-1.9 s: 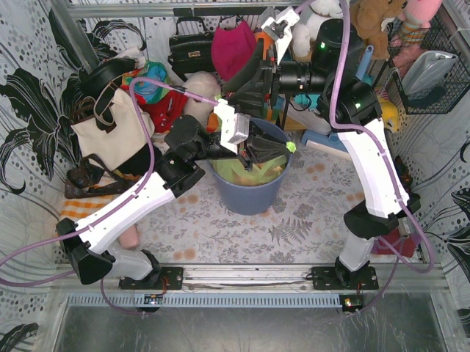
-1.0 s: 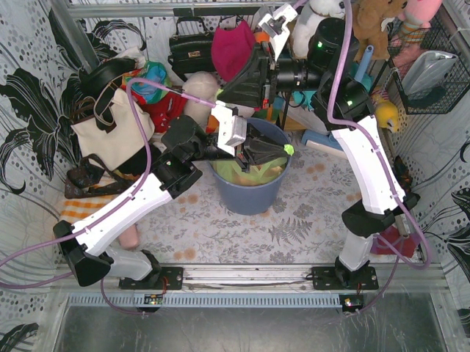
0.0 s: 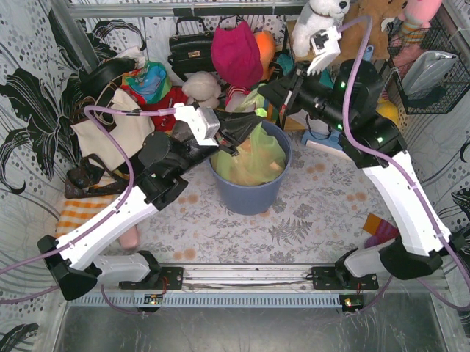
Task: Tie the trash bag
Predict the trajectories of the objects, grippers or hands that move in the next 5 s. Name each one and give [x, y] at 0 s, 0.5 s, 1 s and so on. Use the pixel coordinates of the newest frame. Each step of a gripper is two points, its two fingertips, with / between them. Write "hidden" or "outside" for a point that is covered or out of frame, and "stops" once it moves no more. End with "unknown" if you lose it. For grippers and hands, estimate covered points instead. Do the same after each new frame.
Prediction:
robot's left gripper: [265, 112]/[265, 112] [255, 106]/[255, 106] [254, 105]/[254, 105] [254, 105]/[254, 105] [254, 106]/[254, 106] [255, 108]/[255, 108] [255, 111]/[255, 111] [259, 118]/[259, 118] [234, 100]/[249, 117] [188, 81]/[204, 87] [226, 114]/[230, 125]
robot's right gripper: [260, 88]/[260, 88] [261, 119]/[261, 119] [243, 136]/[243, 136] [234, 142]/[234, 142] [237, 139]/[237, 139] [249, 134]/[249, 134] [253, 131]/[253, 131] [236, 127]/[236, 127] [249, 124]/[249, 124] stops

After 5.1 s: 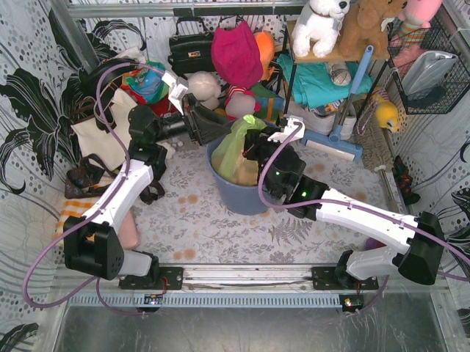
robot's left gripper: [228, 118]/[231, 128] [241, 130]/[242, 133] [236, 139]/[236, 139] [242, 161]/[242, 162] [238, 160]/[241, 167] [210, 125]/[220, 137] [223, 116]/[232, 130] [235, 127]/[235, 127] [226, 136]/[226, 137] [215, 116]/[224, 129] [218, 115]/[224, 130]

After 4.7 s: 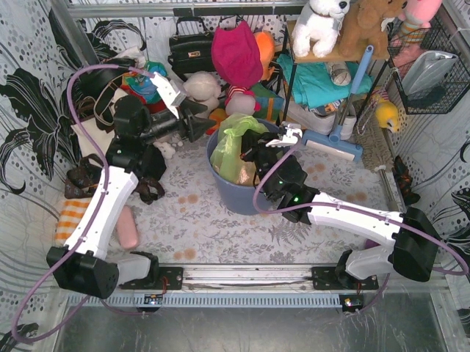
robot's left gripper: [207, 106]/[217, 121] [225, 116]/[229, 130] [228, 130]/[228, 130] [236, 149]/[236, 149] [239, 157]/[239, 157] [239, 157]/[239, 157] [230, 149]/[234, 157] [215, 131]/[223, 140] [230, 139]/[230, 140] [237, 153]/[237, 153] [215, 139]/[221, 145]
robot's right gripper: [244, 127]/[244, 127] [244, 128]/[244, 128] [239, 127]/[239, 127] [239, 117]/[239, 117] [228, 124]/[228, 124] [221, 127]/[221, 127] stops

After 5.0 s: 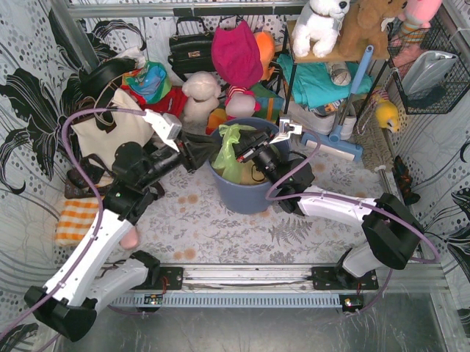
robot's left gripper: [215, 138]/[220, 144] [215, 128]/[220, 132] [223, 130]/[226, 132] [228, 132]/[228, 132] [210, 121]/[210, 121] [215, 126]/[216, 127] [228, 137]/[228, 137] [217, 134]/[220, 137] [214, 125]/[220, 131] [204, 123]/[209, 128] [216, 125]/[220, 131]

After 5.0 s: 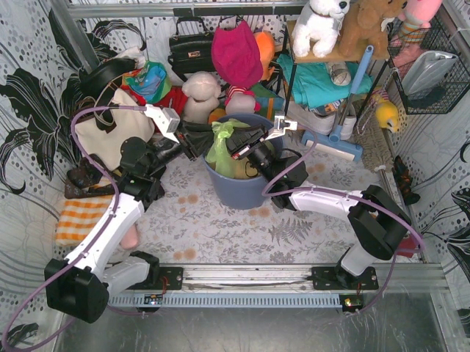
robot's left gripper: [216, 126]/[220, 131] [219, 131]/[223, 138] [220, 131]/[223, 137] [219, 130]/[222, 136] [218, 129]/[220, 133] [215, 125]/[215, 125] [205, 115]/[205, 115] [205, 112]/[205, 112] [207, 123]/[208, 123] [212, 131]/[213, 132] [212, 137]/[213, 138]
robot's right gripper: [215, 124]/[215, 124] [215, 124]/[215, 124] [215, 124]/[215, 124] [216, 124]/[216, 124] [216, 124]/[216, 124] [216, 124]/[216, 124] [219, 129]/[220, 127] [226, 131]/[226, 131] [214, 127]/[214, 127] [210, 118]/[210, 118] [211, 116]/[211, 116]

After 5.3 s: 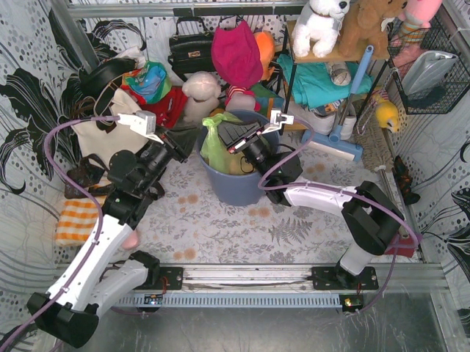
robot's left gripper: [197, 126]/[201, 128] [203, 120]/[207, 122] [199, 116]/[202, 118] [202, 120]/[205, 121] [208, 119]/[210, 120] [204, 114]/[204, 114] [200, 104]/[200, 104] [203, 110]/[203, 110] [199, 116]/[201, 117] [201, 124]/[202, 124] [214, 132]/[215, 133]
robot's right gripper: [211, 118]/[211, 118] [212, 118]/[212, 118] [212, 120]/[212, 120] [211, 120]/[211, 120] [211, 120]/[211, 120] [211, 120]/[211, 120] [220, 126]/[221, 124] [221, 126]/[221, 126] [211, 117]/[211, 117] [205, 116]/[205, 116] [204, 114]/[204, 114]

